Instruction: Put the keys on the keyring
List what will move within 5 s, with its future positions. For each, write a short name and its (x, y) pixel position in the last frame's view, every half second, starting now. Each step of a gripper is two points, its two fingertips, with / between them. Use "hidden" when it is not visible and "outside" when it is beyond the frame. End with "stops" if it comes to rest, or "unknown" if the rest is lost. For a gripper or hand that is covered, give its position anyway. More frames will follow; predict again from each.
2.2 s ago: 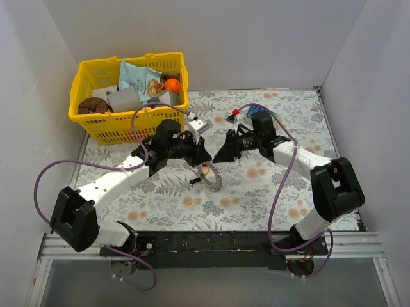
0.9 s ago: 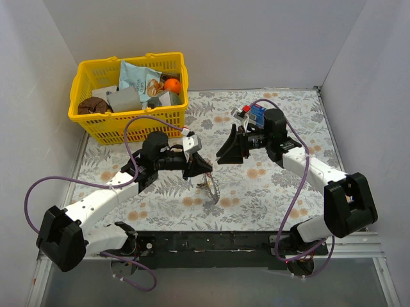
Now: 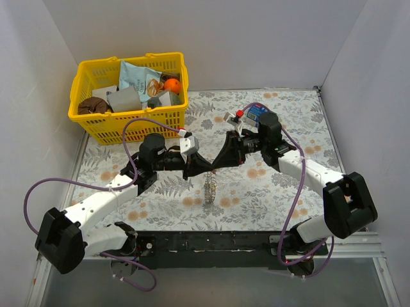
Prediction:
large metal keyring disc: (210, 187) (209, 189) (206, 187) (206, 187) (212, 191) (220, 197) (220, 198) (222, 195) (221, 188) (219, 183) (216, 182)
key with red tag: (214, 171) (213, 173) (212, 172) (213, 170) (222, 181) (240, 203) (240, 203) (241, 199) (240, 191) (238, 182) (235, 181)
robot's left gripper: (213, 166)/(214, 168) (212, 167)/(213, 169) (212, 165)/(213, 166) (212, 163)/(212, 165) (209, 168)/(210, 169) (212, 172)/(213, 173) (220, 188)/(220, 189) (225, 187)/(225, 188) (214, 177)/(215, 177) (212, 176)/(212, 176) (206, 179)/(207, 179)
robot's right gripper: (212, 166)/(212, 165) (212, 167)/(211, 165) (212, 169)/(212, 167) (211, 167)/(211, 167) (217, 169)/(218, 167) (227, 169)/(229, 167) (241, 172)/(246, 171) (242, 176)/(247, 176) (242, 178)/(247, 178) (242, 179)/(246, 178) (236, 184)/(240, 183)

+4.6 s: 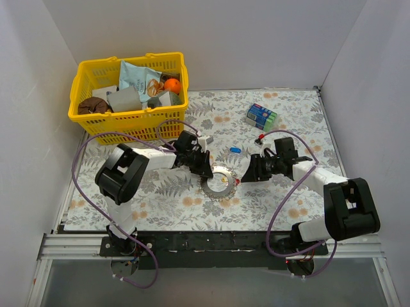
large metal keyring disc: (218, 182) (215, 182) (212, 182) (211, 182) (211, 182) (211, 182) (211, 182) (206, 181) stops
key with red tag: (238, 182) (233, 181) (230, 181) hidden hidden hidden hidden hidden hidden hidden (224, 182)
robot's left gripper: (211, 176)/(211, 176) (206, 179)/(207, 179) (203, 169)/(207, 170) (194, 145)/(208, 150) (192, 140)/(206, 142) (193, 142)/(206, 144) (193, 144)/(206, 145) (193, 145)/(206, 147) (196, 158)/(207, 158) (212, 177)/(220, 177) (214, 186)/(222, 186)
robot's right gripper: (241, 180)/(245, 179) (234, 183)/(240, 181) (230, 187)/(239, 182) (228, 185)/(235, 181) (226, 186)/(233, 182) (226, 188)/(232, 185) (224, 189)/(230, 185) (221, 188)/(224, 187) (220, 187)/(226, 184) (225, 189)/(225, 189) (223, 191)/(223, 191)

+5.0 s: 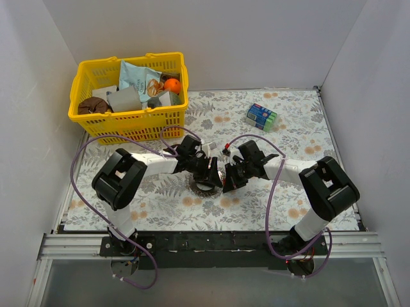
robot's left gripper: (214, 186)/(222, 186) (217, 186)/(224, 186) (219, 189)/(225, 189) (222, 188)/(227, 188) (223, 188)/(228, 187) (223, 180)/(229, 180) (205, 161)/(213, 159) (205, 163)/(212, 161) (204, 164)/(212, 162) (204, 158)/(212, 159) (204, 150)/(211, 153)
robot's right gripper: (223, 191)/(223, 191) (225, 190)/(225, 190) (227, 189)/(227, 189) (226, 189)/(229, 188) (227, 192)/(234, 189) (226, 190)/(232, 187) (224, 189)/(228, 187) (225, 190)/(226, 189) (224, 188)/(224, 188) (220, 172)/(220, 172) (217, 161)/(217, 161)

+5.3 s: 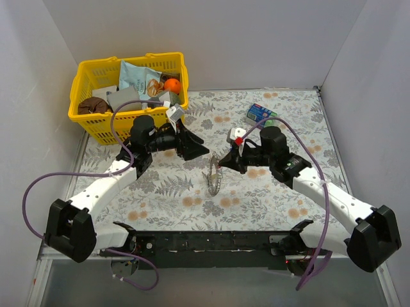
key with red tag: (220, 164) hidden hidden hidden hidden hidden (215, 155) (215, 158) (216, 158) (216, 160) (218, 163)
robot's left gripper: (204, 142)/(210, 150) (207, 149)/(208, 160) (206, 153)/(206, 163) (209, 156)/(210, 166) (210, 156)/(212, 162) (214, 158)/(215, 159) (213, 155)/(213, 156) (213, 156)/(213, 157) stops
robot's right gripper: (218, 163)/(218, 163) (214, 165)/(214, 165) (215, 163)/(215, 163) (213, 158)/(213, 158) (214, 159)/(214, 159) (215, 158)/(215, 158) (217, 158)/(219, 147) (218, 154)/(220, 146) (216, 157)/(217, 152) (214, 157)/(214, 157) (214, 158)/(214, 158)

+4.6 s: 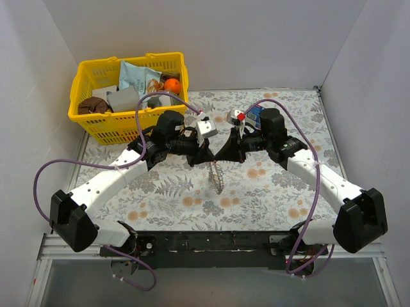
robot's left gripper: (214, 158)/(215, 159) (211, 150)/(215, 160) (201, 139)/(208, 151) (203, 149)/(204, 162) (214, 158)/(213, 165) (219, 158)/(218, 165) (221, 158)/(221, 163) (221, 158)/(221, 159) (220, 158)/(220, 160) (218, 157)/(218, 159) (212, 162)/(213, 163)
robot's right gripper: (214, 157)/(214, 157) (214, 158)/(214, 158) (215, 159)/(215, 159) (218, 163)/(218, 163) (221, 161)/(221, 161) (222, 159)/(222, 159) (222, 157)/(222, 157) (222, 157)/(222, 157) (233, 150)/(233, 134) (232, 131)/(237, 120) (234, 138)/(247, 140)

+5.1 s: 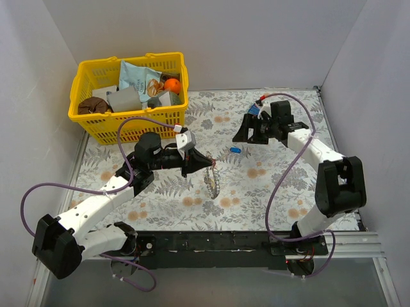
robot's right gripper: (234, 139)/(247, 141) (235, 145)/(248, 148) (230, 149)/(240, 150) (231, 148)/(236, 149) (229, 151)/(233, 152) (229, 152)/(230, 152) (229, 149)/(229, 149) (233, 154)/(233, 154) (231, 147)/(231, 147) (230, 145)/(230, 145) (229, 152)/(229, 152)

